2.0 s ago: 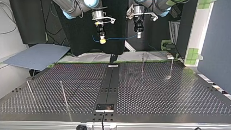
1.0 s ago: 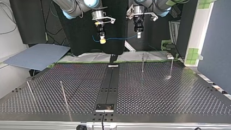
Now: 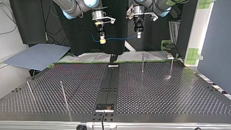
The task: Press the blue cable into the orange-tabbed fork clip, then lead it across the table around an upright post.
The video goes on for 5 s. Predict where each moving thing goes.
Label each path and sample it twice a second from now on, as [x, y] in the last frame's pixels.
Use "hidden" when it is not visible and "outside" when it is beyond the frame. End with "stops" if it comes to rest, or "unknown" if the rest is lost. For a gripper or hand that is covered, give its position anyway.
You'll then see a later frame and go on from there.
blue cable: [126, 39] [126, 39] [126, 39] [126, 39] [126, 39] [126, 38] [127, 39] [128, 38] [128, 40] [128, 43] [130, 41]
robot's left gripper: [139, 38] [139, 38] [139, 38] [139, 38] [139, 38] [139, 36] [139, 36] [139, 36] [140, 40] [140, 42] [143, 42]
robot's right gripper: [103, 41] [103, 41] [103, 41] [103, 41] [103, 41] [103, 41] [106, 39] [110, 32] [105, 37] [105, 41] [110, 42]

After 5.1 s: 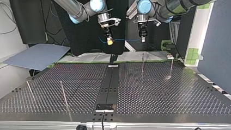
blue cable: [131, 41] [132, 43] [133, 46] [134, 49] [135, 52] [135, 53] [135, 53] [135, 53] [134, 54] [134, 56] [133, 59]
robot's left gripper: [144, 41] [147, 45] [147, 45] [148, 50] [151, 53] [152, 54] [152, 55] [151, 57] [151, 60] [152, 63] [154, 66]
robot's right gripper: [111, 42] [113, 44] [112, 47] [115, 51] [116, 54] [116, 55] [116, 55] [115, 55] [114, 56] [112, 60] [106, 64]

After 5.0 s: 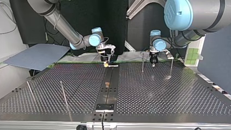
robot's left gripper: [154, 66] [154, 66] [156, 63] [153, 56] [150, 53] [149, 49] [147, 49] [145, 47] [144, 47] [144, 49] [145, 50]

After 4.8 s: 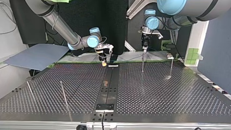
blue cable: [134, 58] [134, 58] [134, 58] [133, 58] [132, 59] [131, 59] [131, 60] [131, 60] [131, 60] [130, 60] [129, 61]
robot's left gripper: [145, 50] [145, 50] [143, 51] [140, 51] [138, 55] [136, 58] [136, 61] [137, 61] [138, 61] [138, 61] [136, 63]

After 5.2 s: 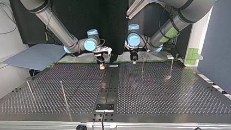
blue cable: [128, 62] [126, 67] [123, 74] [121, 80] [117, 84] [111, 89] [106, 96] [98, 94] [93, 94] [87, 95] [83, 99]
robot's left gripper: [134, 64] [132, 67] [131, 75] [132, 80] [130, 84] [125, 89] [121, 98] [109, 95] [100, 101] [92, 98] [86, 105]
robot's right gripper: [103, 66] [101, 72] [97, 79] [92, 85] [86, 89] [76, 93] [63, 96] [50, 98] [39, 99] [31, 99] [27, 99]

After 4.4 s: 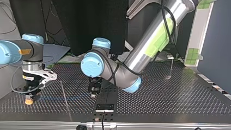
blue cable: [88, 94] [84, 98] [80, 102] [80, 100] [80, 95] [84, 92] [87, 90] [89, 88] [92, 87] stops
robot's left gripper: [93, 97] [87, 103] [78, 107] [82, 102] [80, 98] [83, 95] [83, 95] [83, 93] stops
robot's right gripper: [32, 99] [28, 99] [28, 98] [29, 96] [26, 96] [36, 91] [41, 87] [48, 81] [57, 72] [59, 66] [57, 60]

